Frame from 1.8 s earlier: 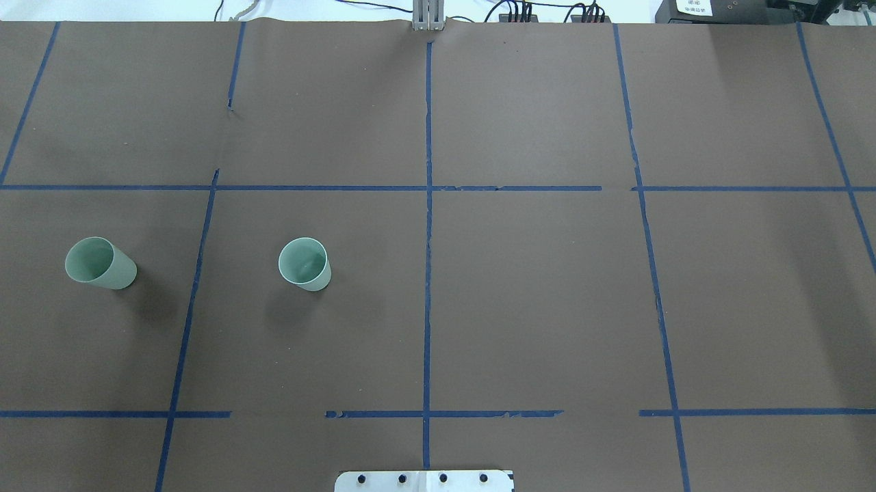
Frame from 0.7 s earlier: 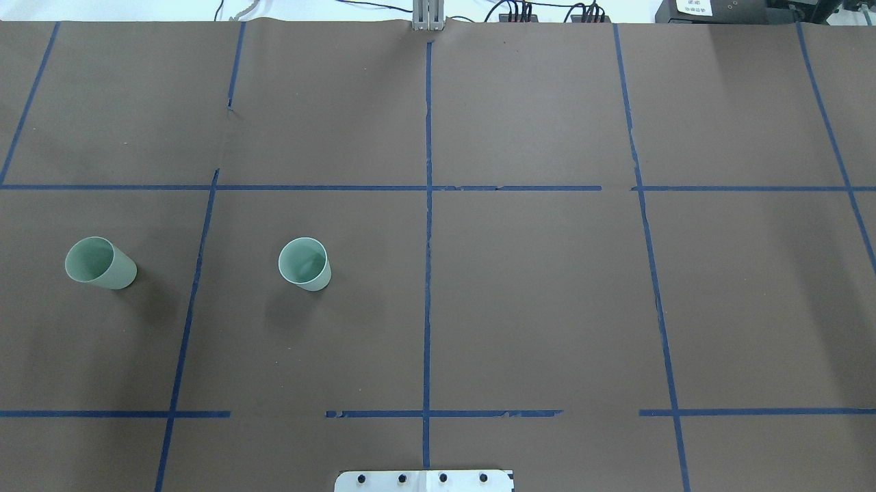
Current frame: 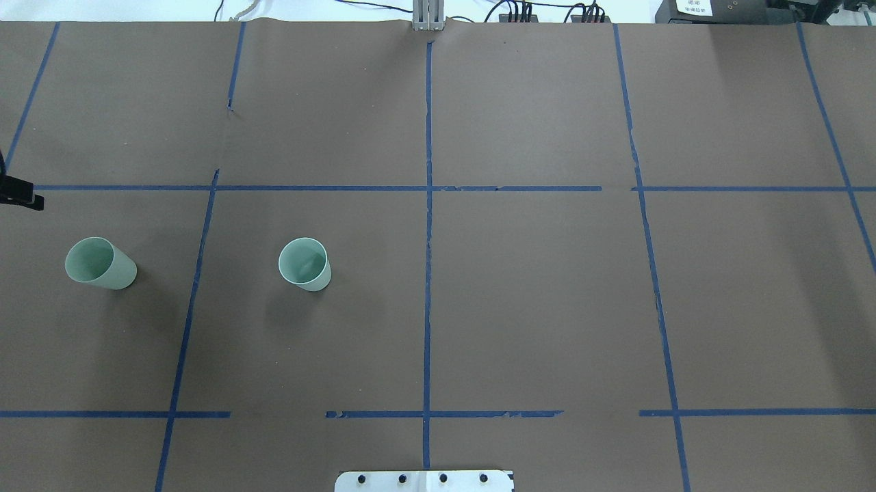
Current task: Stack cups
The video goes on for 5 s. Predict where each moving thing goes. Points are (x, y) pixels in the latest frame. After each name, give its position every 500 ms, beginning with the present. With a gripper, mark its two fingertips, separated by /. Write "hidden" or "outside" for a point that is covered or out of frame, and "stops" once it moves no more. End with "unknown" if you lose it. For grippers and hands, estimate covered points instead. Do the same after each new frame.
pale green cup: (100, 262) (100, 262) (100, 262) (100, 262) (105, 264) (117, 251) (148, 213) (232, 207) (272, 224) (291, 239) (294, 245)
robot's left gripper: outside/(37, 205) (42, 231)/(95, 226) (37, 244)/(89, 240) (42, 260)/(92, 256) (80, 271)/(89, 270) (92, 258)/(93, 258) (121, 220)/(123, 220) (204, 212)/(205, 211) (262, 239)/(264, 238) (265, 248)/(267, 247) (268, 253)/(269, 252)

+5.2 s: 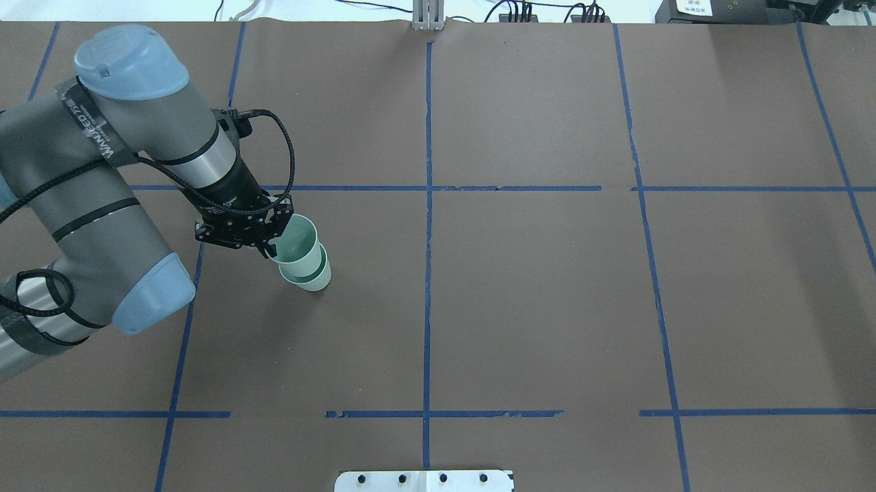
robot's left gripper: (269, 252)/(271, 251) (269, 252)/(271, 251) (262, 253)/(279, 248) (232, 250)/(288, 234) (134, 214)/(193, 205) outside outside outside stops

